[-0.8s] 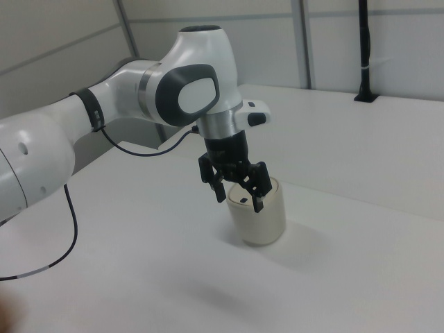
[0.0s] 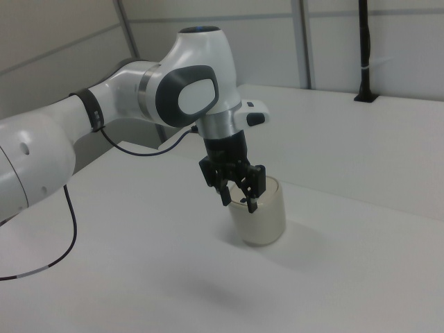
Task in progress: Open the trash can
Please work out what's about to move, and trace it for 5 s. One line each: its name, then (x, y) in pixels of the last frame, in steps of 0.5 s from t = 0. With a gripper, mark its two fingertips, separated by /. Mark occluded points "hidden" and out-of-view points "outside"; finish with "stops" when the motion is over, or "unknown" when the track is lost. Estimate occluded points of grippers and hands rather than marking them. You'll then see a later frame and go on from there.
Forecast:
cream trash can lid: (254, 190) (254, 190) (254, 190) (254, 190) (256, 182) (258, 171) (259, 166) stops
gripper: (255, 211)/(229, 204) (244, 199)/(237, 197) (235, 181)/(234, 181) (239, 196)/(239, 195) (242, 187)/(241, 187) (248, 188)/(240, 186) (259, 205)/(232, 200) (260, 206)/(224, 199) stops

